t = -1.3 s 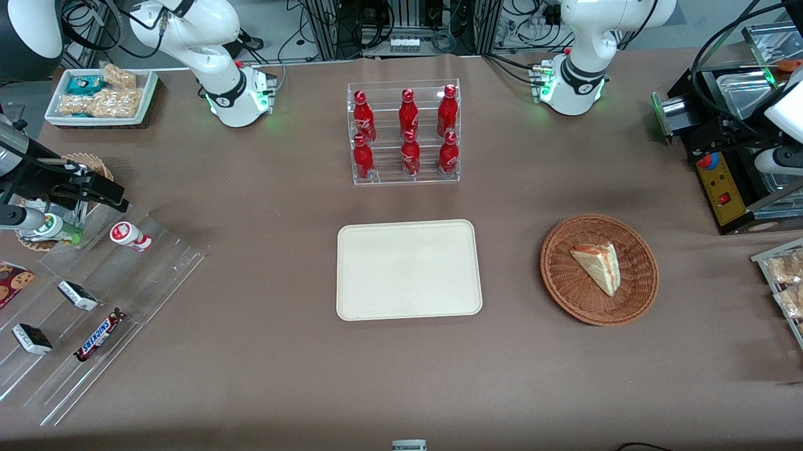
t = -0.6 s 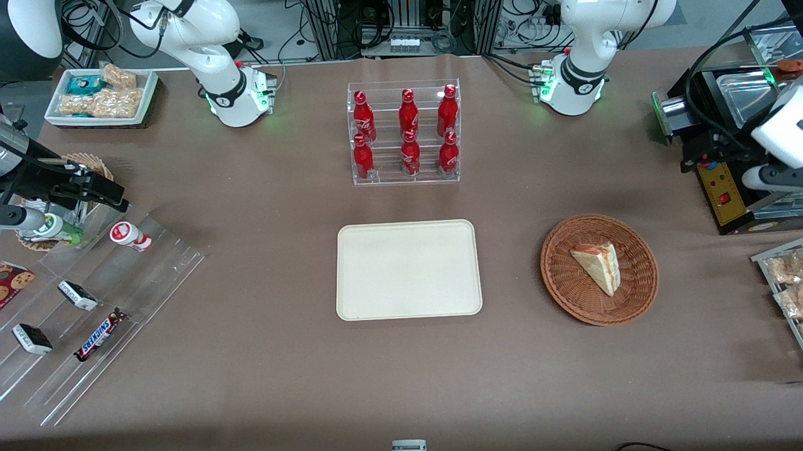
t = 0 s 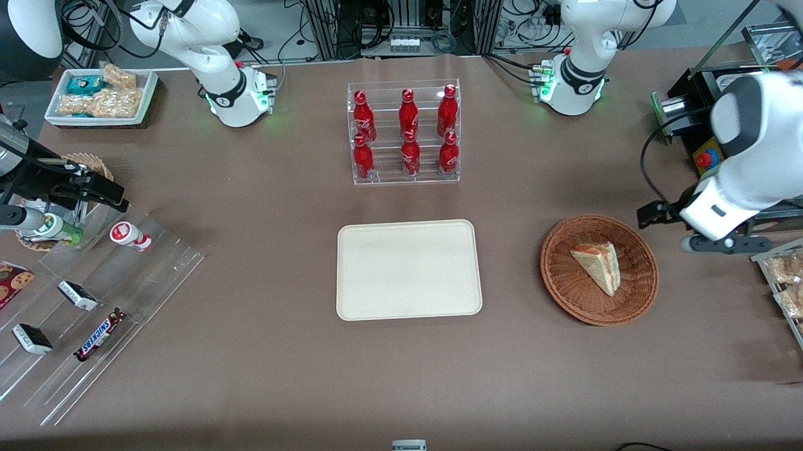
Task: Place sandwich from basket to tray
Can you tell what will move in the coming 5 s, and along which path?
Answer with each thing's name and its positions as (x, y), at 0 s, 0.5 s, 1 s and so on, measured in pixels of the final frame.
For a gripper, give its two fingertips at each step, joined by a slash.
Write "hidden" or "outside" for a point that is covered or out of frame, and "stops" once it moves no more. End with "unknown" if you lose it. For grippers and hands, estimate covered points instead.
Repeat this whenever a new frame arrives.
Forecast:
triangular sandwich: (600, 266) (600, 266) (600, 266) (600, 266) (579, 263) (501, 273) (424, 281) (404, 278) stops
gripper: (640, 226)/(683, 226) (618, 245)/(651, 232) (610, 267)/(626, 240) (597, 271)/(608, 250) (582, 261)/(589, 252) (499, 267)/(504, 264) (422, 270)/(428, 270) (405, 269)/(410, 269) (402, 268)/(408, 267) (395, 264)/(423, 258) (491, 257)/(533, 244)

